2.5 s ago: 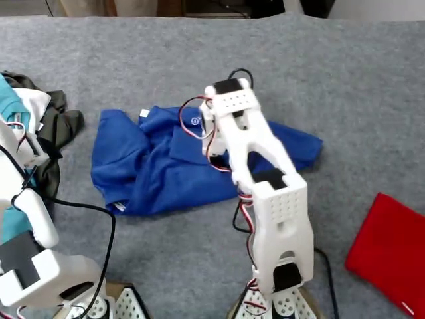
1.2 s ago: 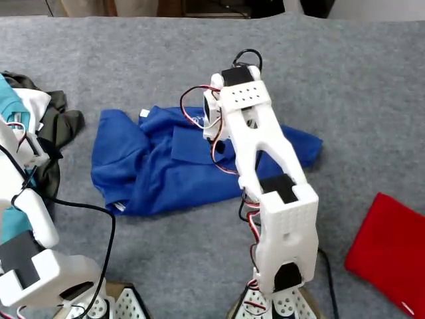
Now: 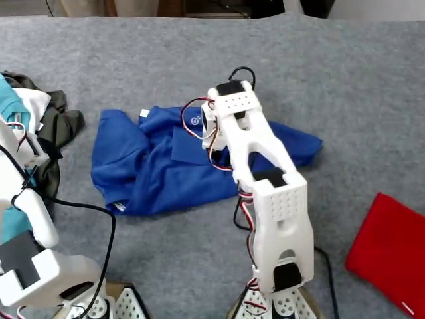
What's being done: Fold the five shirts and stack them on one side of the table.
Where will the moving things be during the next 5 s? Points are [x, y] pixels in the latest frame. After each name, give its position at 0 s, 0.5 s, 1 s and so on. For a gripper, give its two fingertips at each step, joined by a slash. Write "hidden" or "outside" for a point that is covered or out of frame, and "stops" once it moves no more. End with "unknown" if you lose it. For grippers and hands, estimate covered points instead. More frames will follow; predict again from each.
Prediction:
blue printed T-shirt: [191, 159] [192, 160] [192, 160] [192, 160] [193, 160] [193, 161] [193, 161] [193, 161] [193, 161] [194, 156] [208, 143]
left gripper: [62, 157]/[50, 163] [62, 157]/[50, 163] [62, 158]/[50, 163] [62, 158]/[50, 163] [63, 158]/[51, 164] [65, 162]/[52, 168] [67, 165]/[54, 171] [66, 166]/[53, 172] [66, 166]/[53, 172] [59, 155]/[46, 162] [56, 150]/[45, 156]
right gripper: [221, 162]/[238, 158] [223, 164]/[239, 159] [224, 164]/[241, 159] [225, 158]/[243, 154] [227, 160]/[244, 155] [228, 163]/[244, 158] [230, 165]/[244, 161] [232, 164]/[244, 160] [242, 160]/[249, 158] [254, 136]/[261, 134] [290, 116]/[296, 112]

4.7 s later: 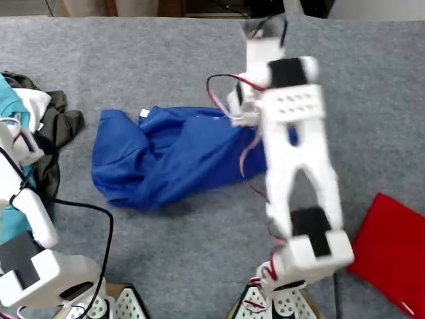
blue printed T-shirt: [195, 154] [216, 135] [211, 164] [209, 165] [204, 166] [192, 174] [183, 184] [179, 192] [178, 191] [177, 191] [173, 190]
left gripper: [56, 151]/[44, 158] [56, 149]/[46, 155] [170, 88]/[131, 100] [202, 125]/[172, 129] [159, 132]/[146, 134] [124, 165]/[118, 165] [125, 182]/[112, 182] [147, 175]/[121, 178] [166, 159]/[149, 161] [184, 143]/[177, 143] [154, 139]/[148, 138]
right gripper: [259, 126]/[266, 124] [310, 108]/[316, 104] [294, 182]/[299, 177] [290, 185]/[296, 180] [285, 174]/[291, 170] [258, 167]/[263, 162] [249, 170]/[253, 165] [260, 177]/[265, 172] [268, 182]/[272, 176] [275, 186]/[280, 181] [265, 186]/[270, 180]

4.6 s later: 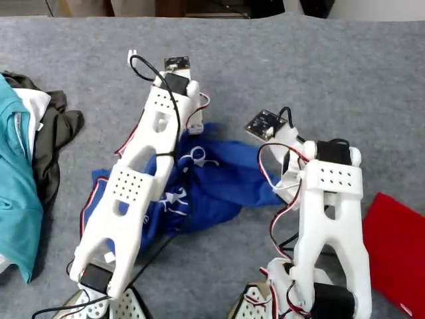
blue printed T-shirt: [177, 191] [173, 189] [172, 188] [172, 188] [172, 188] [172, 188] [172, 185] [172, 163] [164, 127] [153, 146] [142, 166]
left gripper: [188, 140]/[183, 140] [145, 139]/[139, 138] [152, 120]/[122, 126] [180, 116]/[151, 128] [184, 122]/[162, 130] [174, 132]/[161, 131] [162, 123]/[157, 123] [139, 84]/[133, 85] [88, 46]/[82, 50] [58, 72]/[53, 77] [29, 99]/[24, 104]
right gripper: [277, 187]/[282, 181] [262, 185]/[267, 180] [247, 190]/[252, 185] [246, 192]/[251, 187] [246, 193]/[250, 187] [246, 193]/[250, 187] [246, 186]/[251, 181] [255, 151]/[260, 145] [280, 96]/[287, 90] [259, 111]/[265, 105] [237, 126]/[243, 121]

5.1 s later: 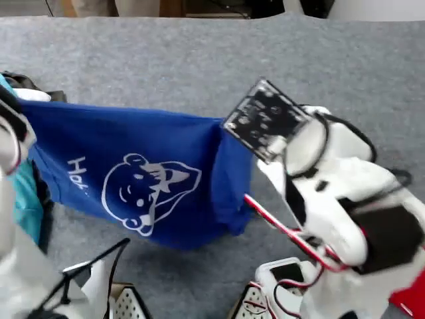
blue printed T-shirt: [140, 169] [133, 189] [124, 200] [121, 205] stops
left gripper: [23, 104]/[18, 109] [33, 132]/[27, 137] [27, 164]/[21, 169] outside outside outside outside outside outside outside outside
right gripper: [232, 129]/[238, 124] [206, 152]/[211, 147] [161, 165]/[166, 159] [148, 175]/[153, 170] [143, 175]/[153, 168] [137, 177]/[149, 170] [134, 180]/[146, 173] [133, 177]/[145, 170] [127, 170]/[140, 163] [133, 177]/[144, 170] [137, 182]/[145, 176]

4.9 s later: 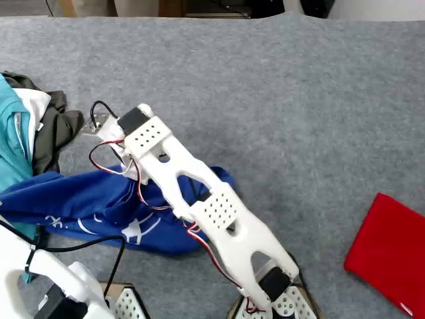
blue printed T-shirt: [121, 206] [121, 206] [121, 206] [121, 205] [121, 204] [118, 189] [128, 196] [140, 207] stops
right gripper: [137, 182]/[145, 176] [140, 183]/[147, 177] [139, 182]/[145, 177] [137, 178]/[143, 173] [136, 171]/[142, 166] [146, 137]/[152, 132] [167, 160]/[173, 155] [189, 192]/[194, 186] [201, 195]/[207, 186] [200, 186]/[207, 174] [186, 182]/[198, 171]

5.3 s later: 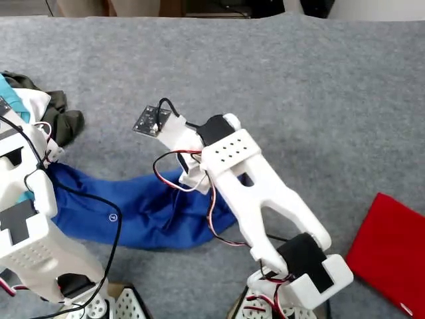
right gripper: [186, 183]/[198, 171] [187, 190]/[198, 179] [188, 197]/[199, 186] [189, 205]/[199, 193] [188, 201]/[198, 190] [190, 192]/[201, 182] [193, 183]/[202, 175] [189, 188]/[198, 179] [191, 193]/[199, 185] stops

